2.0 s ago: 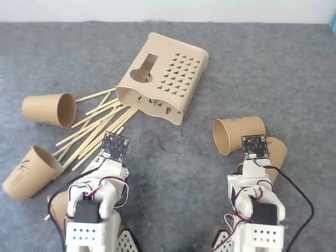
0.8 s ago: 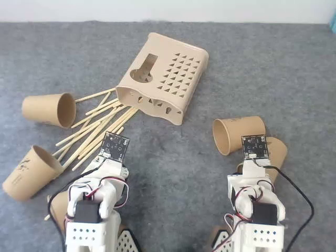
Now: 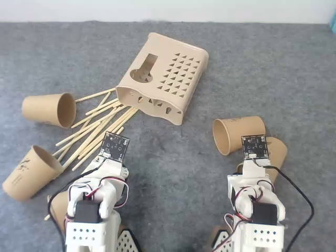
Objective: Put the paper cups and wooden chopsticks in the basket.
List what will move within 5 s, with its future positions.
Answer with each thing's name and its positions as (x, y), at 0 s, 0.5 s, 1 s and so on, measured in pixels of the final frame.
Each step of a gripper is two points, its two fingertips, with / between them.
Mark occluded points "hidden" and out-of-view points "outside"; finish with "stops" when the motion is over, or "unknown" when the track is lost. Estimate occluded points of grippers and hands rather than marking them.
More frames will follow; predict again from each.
beige plastic basket: (163, 79) (163, 79) (163, 79) (163, 79) (163, 79) (163, 79) (163, 78) (162, 73) (169, 77) (181, 101) (151, 115)
brown paper cup: (264, 161) (266, 162) (271, 161) (277, 160) (280, 161) stops
left gripper: (109, 157)/(114, 159) (109, 157)/(114, 159) (105, 152)/(114, 153) (99, 137)/(113, 139) (99, 101)/(114, 102) (108, 90)/(126, 92) (109, 89)/(123, 91) (118, 81)/(123, 82) (128, 72)/(133, 72) (139, 76)/(147, 74) (119, 87)/(139, 79)
right gripper: (247, 161)/(252, 161) (236, 163)/(242, 162) (246, 160)/(251, 160) (264, 156)/(269, 157) stops

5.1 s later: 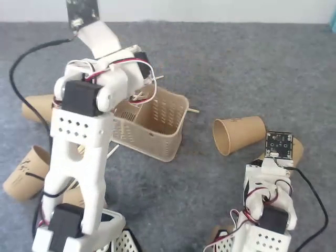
beige plastic basket: (145, 118) (145, 118) (145, 117) (161, 99) (176, 81) (187, 70) (193, 72) (199, 73) (198, 76) (197, 77) (194, 71)
left gripper: (116, 89)/(138, 80) (93, 75)/(124, 65) (103, 86)/(124, 89) (117, 76)/(132, 78) (132, 66)/(141, 66) (144, 61)/(149, 60) (151, 62)/(156, 62) (158, 64)/(163, 64) (157, 66)/(162, 67) (154, 68)/(159, 68) (153, 58)/(158, 57)

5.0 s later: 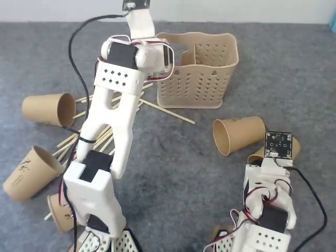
brown paper cup: (274, 158) (274, 158) (274, 158) (274, 158) (274, 157) (275, 156) (275, 155) (275, 156) (274, 156) (279, 152) (277, 123)
brown paper cup: (33, 173) (33, 173) (33, 173) (33, 173) (33, 173) (33, 173) (30, 176) (28, 177) (28, 177) (27, 178) (26, 180)
left gripper: (153, 58)/(158, 57) (128, 51)/(150, 46) (89, 66)/(119, 58) (48, 116)/(72, 108) (42, 151)/(64, 143) (41, 157)/(62, 147) (40, 163)/(59, 152) (40, 165)/(57, 154) (40, 165)/(57, 154) (40, 166)/(56, 155) (38, 166)/(55, 153)
right gripper: (265, 156)/(270, 157) (265, 156)/(270, 157) (265, 156)/(270, 157) (266, 156)/(272, 157) (264, 155)/(274, 154) (257, 154)/(273, 150) (260, 154)/(283, 147) (266, 158)/(295, 149) (271, 164)/(303, 154) (282, 160)/(294, 158) (287, 130)/(292, 130)

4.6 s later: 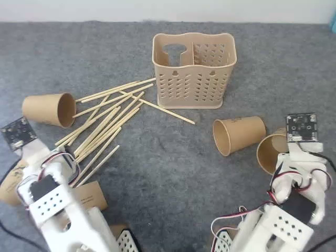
brown paper cup: (281, 151) (276, 116) (270, 81) (246, 60) (222, 39) (216, 50) (212, 56) stops
brown paper cup: (27, 178) (25, 180) (24, 182) (24, 182) (24, 182) (24, 182) (22, 183) (20, 185) (20, 185) (22, 184) (19, 185)
left gripper: (39, 166)/(56, 155) (38, 166)/(54, 153) (36, 165)/(52, 151) (36, 165)/(52, 151) (36, 165)/(52, 151) (36, 165)/(52, 151) (34, 165)/(51, 149) (24, 163)/(41, 146) (20, 163)/(38, 147) (29, 164)/(50, 151) (16, 169)/(35, 158)
right gripper: (285, 159)/(291, 159) (287, 123)/(292, 123) (289, 87)/(294, 88) (264, 66)/(270, 67) (240, 45)/(245, 46) (239, 48)/(253, 51) (254, 66)/(275, 72) (268, 107)/(285, 112) (261, 133)/(276, 134) (257, 140)/(271, 140) (257, 140)/(271, 140)

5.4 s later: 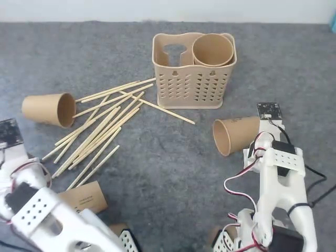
brown paper cup: (19, 185) (19, 186) (20, 183) (33, 160) (63, 106) (111, 66) (166, 44) (210, 28) (210, 35) (210, 36) (214, 51)
left gripper: (19, 171)/(35, 162) (23, 172)/(33, 167) (25, 170)/(30, 167) (26, 151)/(31, 148) (43, 109)/(48, 105) (87, 72)/(91, 69) (142, 46)/(146, 43) (185, 26)/(190, 24) (186, 30)/(191, 28) (183, 28)/(193, 25) (160, 40)/(188, 32)

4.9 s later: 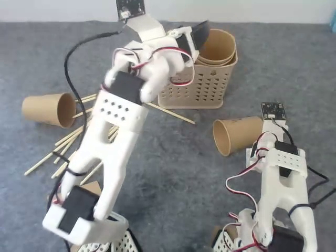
brown paper cup: (77, 205) (77, 205) (77, 205) (77, 205) (78, 205) (83, 205) (83, 205) (82, 204) (88, 200) (94, 196) (99, 193)
wooden chopstick: (82, 182) (82, 182) (82, 182) (82, 182) (83, 182) (89, 188) stops
left gripper: (180, 28)/(208, 21) (81, 89)/(108, 77) (50, 148)/(71, 140) (43, 191)/(61, 183) (41, 204)/(57, 197) (49, 205)/(64, 197) (49, 204)/(64, 196) (58, 190)/(71, 182) (61, 192)/(72, 187) (64, 194)/(73, 191) (66, 196)/(73, 195)

